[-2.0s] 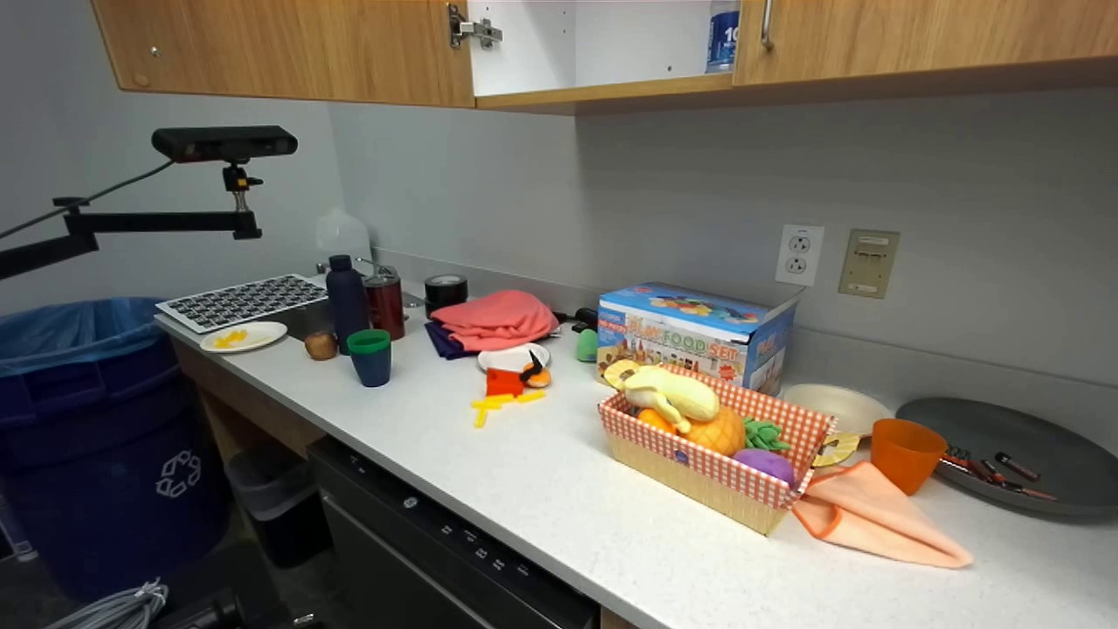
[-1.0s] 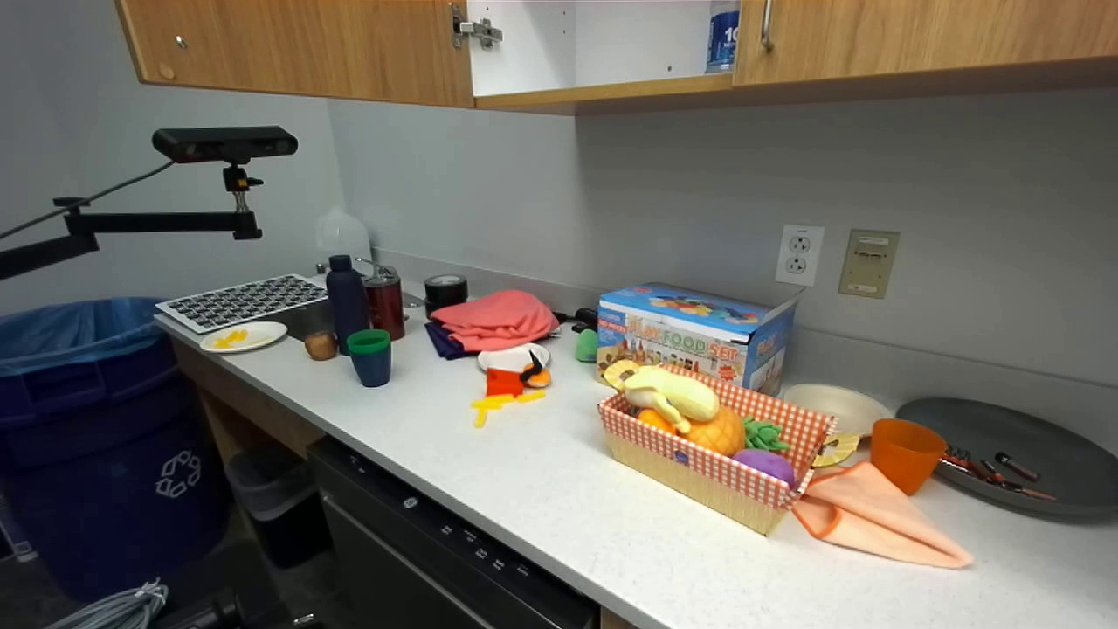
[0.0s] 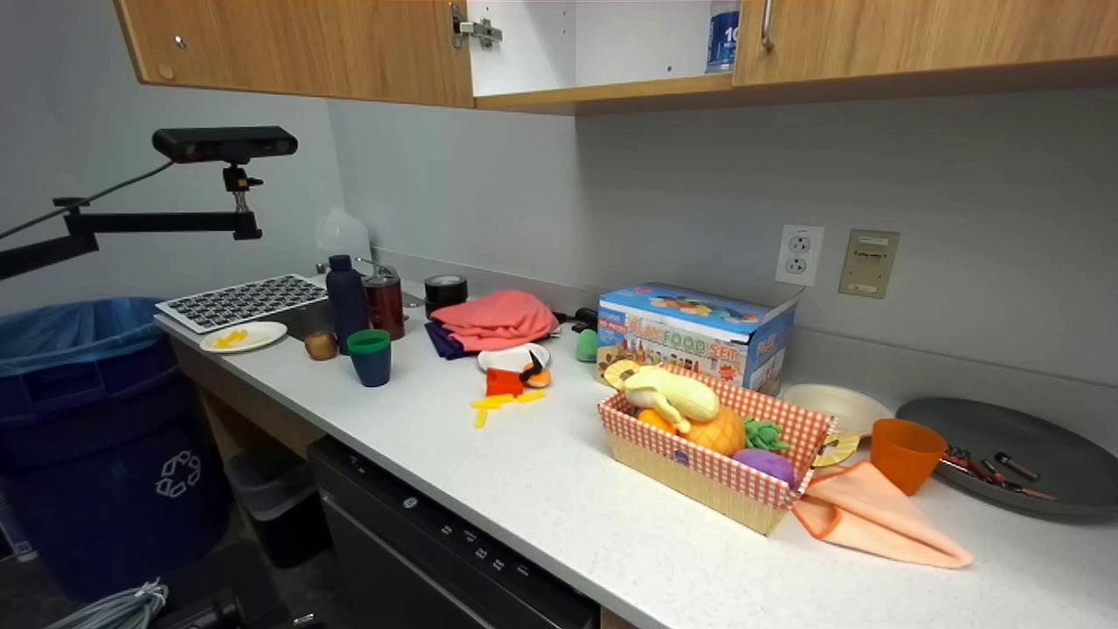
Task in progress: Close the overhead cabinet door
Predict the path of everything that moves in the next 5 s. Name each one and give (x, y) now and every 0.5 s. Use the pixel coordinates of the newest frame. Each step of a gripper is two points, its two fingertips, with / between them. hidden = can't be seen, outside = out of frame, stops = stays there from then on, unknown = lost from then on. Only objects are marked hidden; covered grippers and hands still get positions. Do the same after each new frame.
wooden cabinet door: (302, 47) (307, 47) (318, 45) (321, 45) (320, 45) (323, 45) (331, 45) (337, 45) (339, 45) (345, 45) (407, 42)

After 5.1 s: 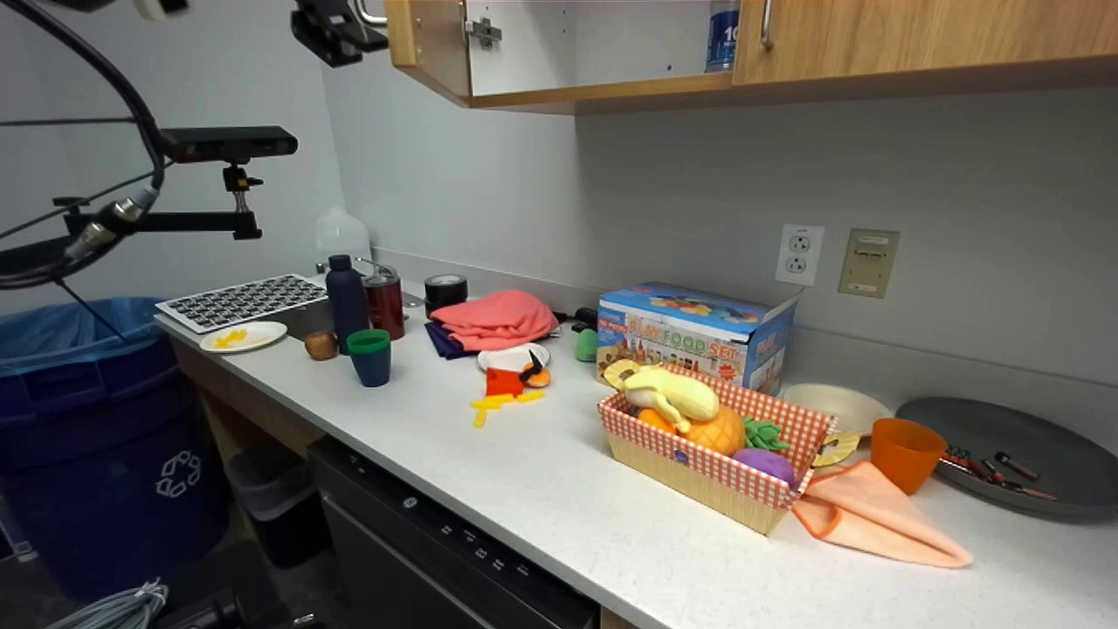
wooden cabinet door: (431, 40) (463, 39) (459, 40) (459, 40) (459, 40) (459, 40) (466, 41) (480, 42) (502, 43) (525, 45) (551, 46)
black robot gripper: (388, 42)/(398, 0) (419, 83)/(435, 0) (401, 100)/(425, 0) (393, 90)/(416, 0) (367, 61)/(390, 0) outside outside outside outside outside outside

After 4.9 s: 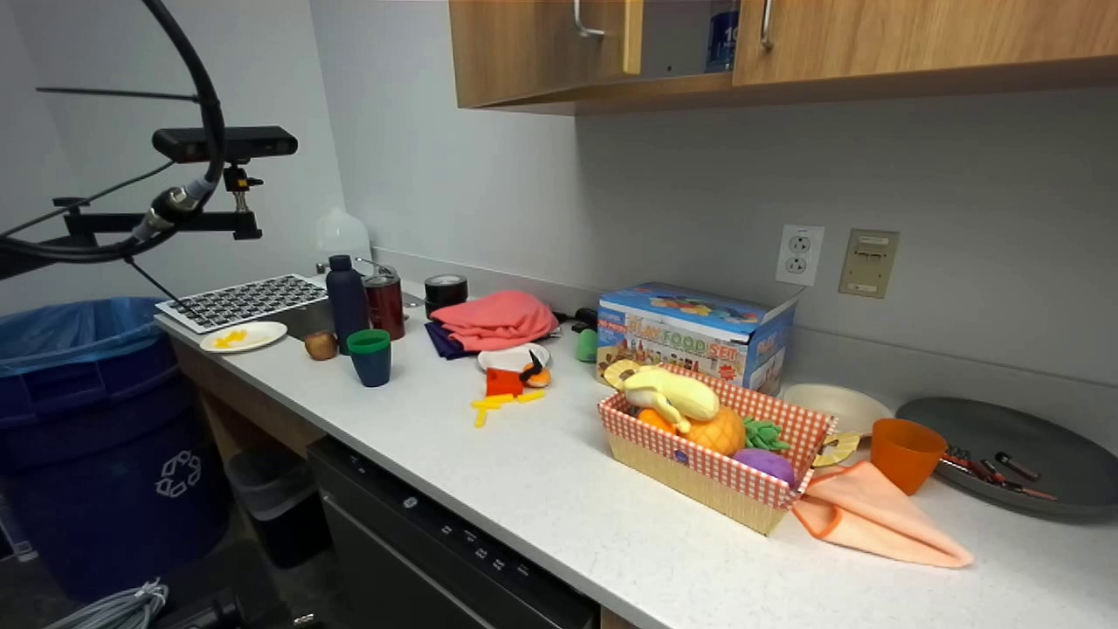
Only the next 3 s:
wooden cabinet door: (542, 45) (574, 47) (589, 47) stops

